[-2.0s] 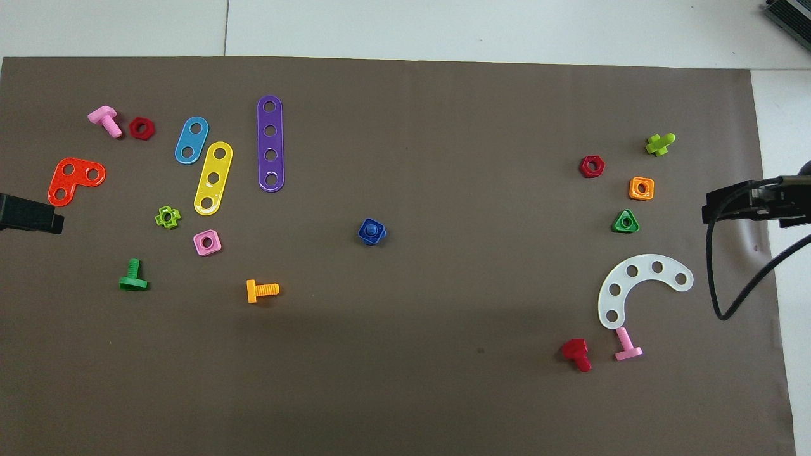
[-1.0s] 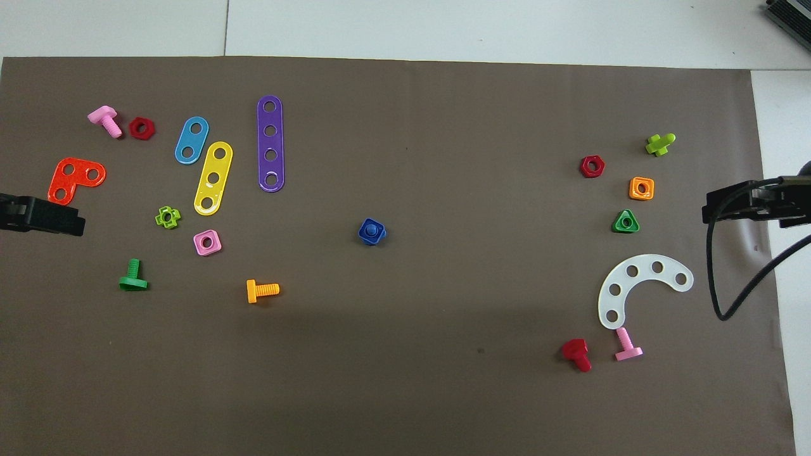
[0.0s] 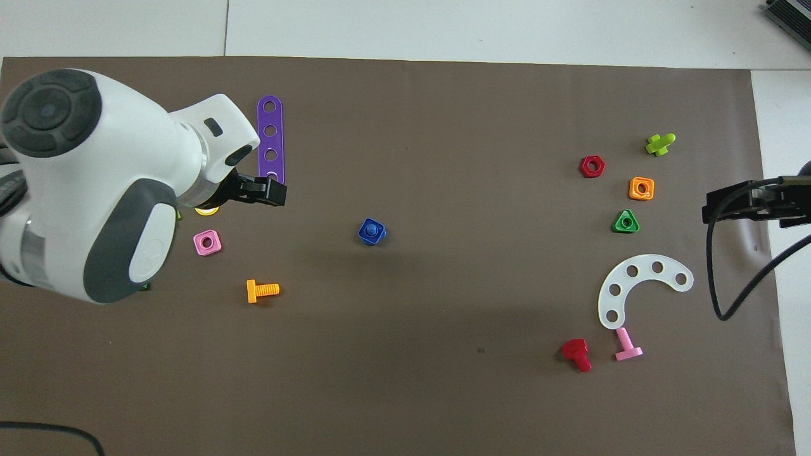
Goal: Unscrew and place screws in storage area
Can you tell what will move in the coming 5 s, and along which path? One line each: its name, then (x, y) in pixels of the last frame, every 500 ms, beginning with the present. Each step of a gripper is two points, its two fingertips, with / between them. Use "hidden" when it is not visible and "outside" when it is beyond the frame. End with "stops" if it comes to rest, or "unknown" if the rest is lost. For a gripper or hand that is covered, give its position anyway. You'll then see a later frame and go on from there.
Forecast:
blue square nut: (371, 232) (371, 232) hidden hidden hidden hidden (379, 228) hidden (272, 208) (262, 221) (258, 224)
robot's left gripper: (269, 196)/(213, 189) (336, 202)/(287, 193) (372, 209)/(325, 200) (390, 226)/(346, 218) (394, 237)/(353, 228) (390, 235)/(355, 227) (383, 228)/(362, 224) (363, 218)/(340, 215) (281, 207)/(258, 206) (262, 221)/(240, 219) (240, 201)/(191, 197)
robot's right gripper: (781, 217)/(710, 213) (781, 217)/(710, 213) (781, 217)/(710, 213) (781, 217)/(710, 213) (781, 217)/(710, 213) (781, 217)/(710, 213) (781, 217)/(710, 213) (781, 217)/(710, 213) (777, 209)/(706, 206) (594, 179)/(536, 175) (426, 206)/(378, 199)

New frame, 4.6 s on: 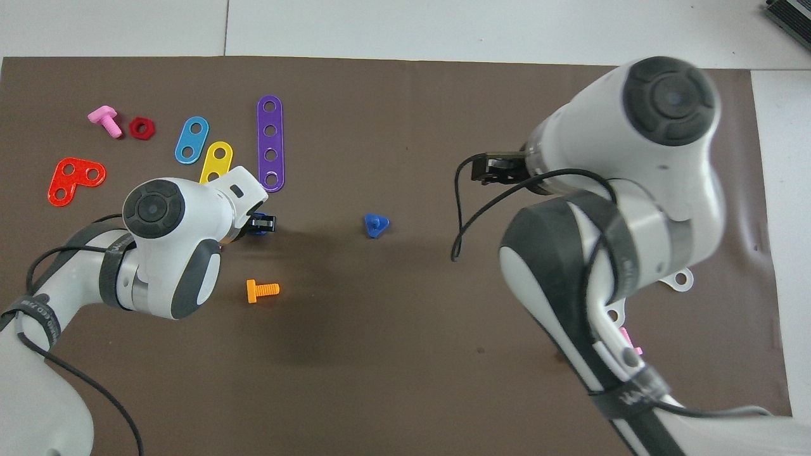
blue triangular-head screw: (376, 225) hidden hidden hidden hidden hidden (535, 187) (581, 211) stops
robot's left gripper: (263, 221)/(235, 219) (225, 198)/(174, 193) (115, 197)/(48, 189) (62, 195)/outside (64, 201)/outside stops
robot's right gripper: (540, 182)/(484, 177) (408, 217)/(360, 210) (390, 215)/(356, 211) (385, 218)/(363, 216) (379, 218)/(369, 218) (412, 179)/(402, 177) (565, 173)/(554, 172) (590, 209)/(581, 208) (594, 213)/(578, 212) (637, 195)/(589, 191) (758, 195)/(691, 184)

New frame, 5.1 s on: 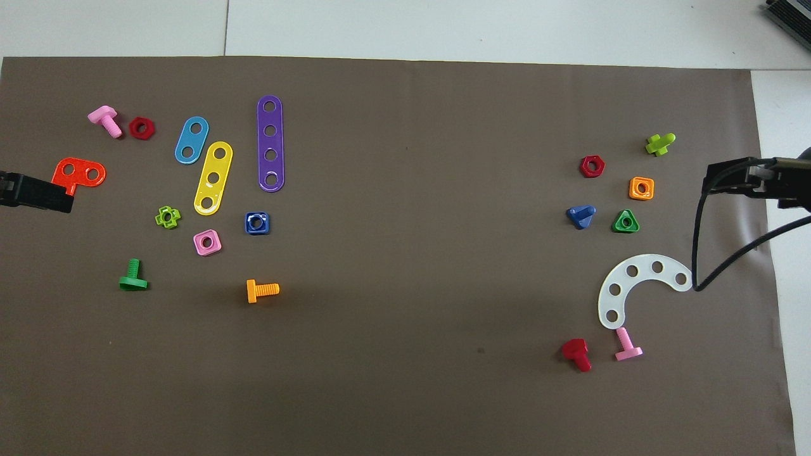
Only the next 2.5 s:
robot's right gripper: (781, 198)/(710, 185) (789, 215)/(717, 205) (798, 217)/(726, 209) (794, 216)/(722, 210) (794, 221)/(723, 215) (793, 226)/(721, 219)

